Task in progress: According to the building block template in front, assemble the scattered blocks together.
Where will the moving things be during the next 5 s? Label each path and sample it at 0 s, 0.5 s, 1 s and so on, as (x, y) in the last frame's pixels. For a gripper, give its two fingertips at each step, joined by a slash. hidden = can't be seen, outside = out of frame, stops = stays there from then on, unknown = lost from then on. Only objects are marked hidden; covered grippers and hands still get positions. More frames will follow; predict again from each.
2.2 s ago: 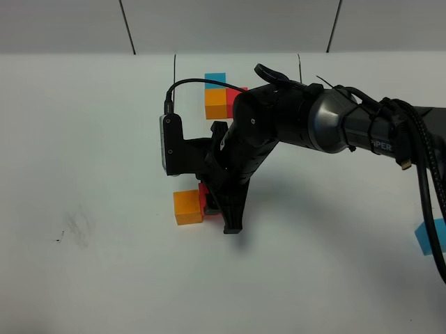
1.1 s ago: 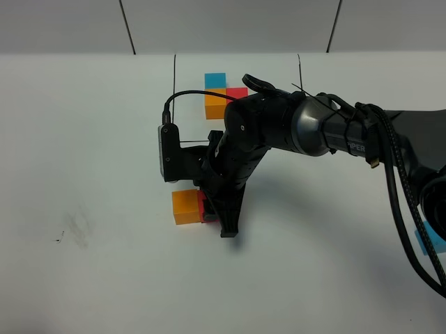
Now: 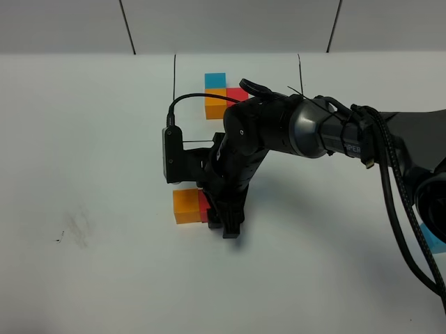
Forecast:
black gripper: (215, 225)/(211, 185) (223, 216)/(219, 177) (253, 187)/(252, 151) (297, 168)/(298, 137) (351, 190)/(355, 167) (404, 211)/(412, 198) (437, 221)/(445, 213) (433, 219)/(445, 211) (424, 228)/(445, 218) (419, 238)/(445, 224) (415, 247)/(445, 229)

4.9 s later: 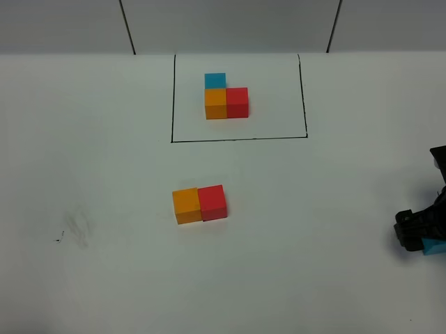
blue block: (433, 236) (433, 236) (431, 233) (429, 231) (409, 189) (375, 143) (297, 122) (222, 118) (170, 134) (169, 151) (167, 157)
black gripper: (414, 247)/(445, 230) (423, 249)/(445, 227) (426, 247)/(438, 222) (424, 245)/(434, 220) (407, 204)/(413, 178) (376, 158)/(377, 132) (298, 137)/(296, 111) (220, 134)/(224, 107) (164, 148)/(179, 123) (160, 162)/(181, 143) (156, 167)/(180, 150)

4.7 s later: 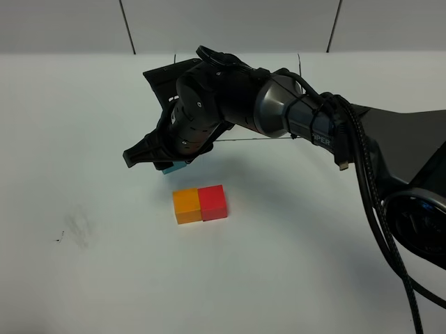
blue block: (173, 157) (164, 157) (185, 157) (192, 158) (181, 165) (181, 169) (185, 169) (184, 173) (183, 177) (183, 180) (182, 184)
black gripper: (162, 167)/(185, 150) (153, 166)/(177, 150) (171, 164)/(200, 154) (176, 165)/(207, 158) (165, 172)/(196, 165) (165, 176)/(196, 170) (169, 177)/(200, 171) (168, 182)/(199, 176) (167, 186)/(198, 180) (167, 189)/(198, 183) (167, 193)/(198, 185)

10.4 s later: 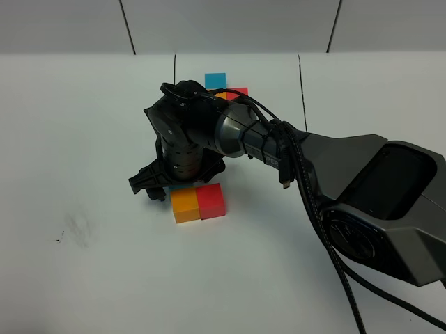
black gripper: (161, 198)/(203, 178) (162, 198)/(204, 179) (164, 199)/(207, 180) (155, 183)/(201, 164) (140, 155)/(189, 136) (142, 146)/(176, 134) (154, 143)/(163, 139) (171, 129)/(176, 127) (243, 112)/(248, 110) (319, 94)/(324, 93) (401, 102)/(408, 101)

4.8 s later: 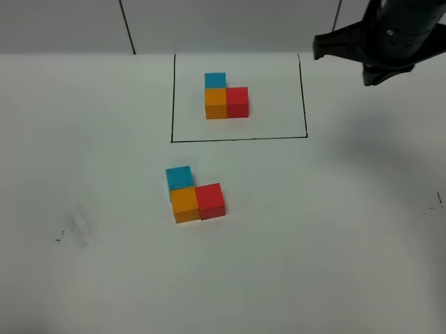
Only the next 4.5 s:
black gripper: (367, 84)/(374, 83) (436, 120)/(443, 119) outside outside outside outside outside outside outside outside

